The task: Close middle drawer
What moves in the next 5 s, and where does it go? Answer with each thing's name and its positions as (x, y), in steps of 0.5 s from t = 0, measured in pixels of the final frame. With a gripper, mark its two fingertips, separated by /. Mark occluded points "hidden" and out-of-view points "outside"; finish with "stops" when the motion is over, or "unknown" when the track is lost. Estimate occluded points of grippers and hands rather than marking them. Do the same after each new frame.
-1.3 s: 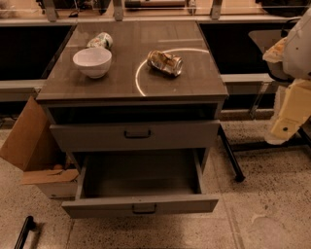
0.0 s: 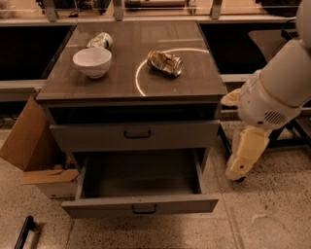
robot gripper: (232, 176)/(223, 101) (220, 191)/(211, 119) (213, 201)/(206, 131) (203, 223)/(207, 159) (195, 234)/(204, 174) (190, 239)/(200, 183) (185, 237)/(193, 195) (181, 232)/(185, 208) (179, 221)/(183, 212) (179, 222)/(182, 213) (181, 221)/(182, 213)

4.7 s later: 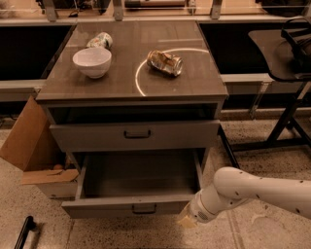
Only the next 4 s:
gray drawer with black handle: (141, 185) (141, 185) (141, 184) (141, 182) (141, 179) (141, 175) (141, 171) (141, 167) (141, 162)
robot gripper: (178, 222)/(182, 213) (182, 220)/(182, 213) (184, 217)/(184, 210) (185, 213)/(186, 206) (185, 208)/(186, 201) (185, 201)/(186, 195) (184, 195)/(185, 189) (183, 188)/(185, 182) (182, 181)/(184, 176)

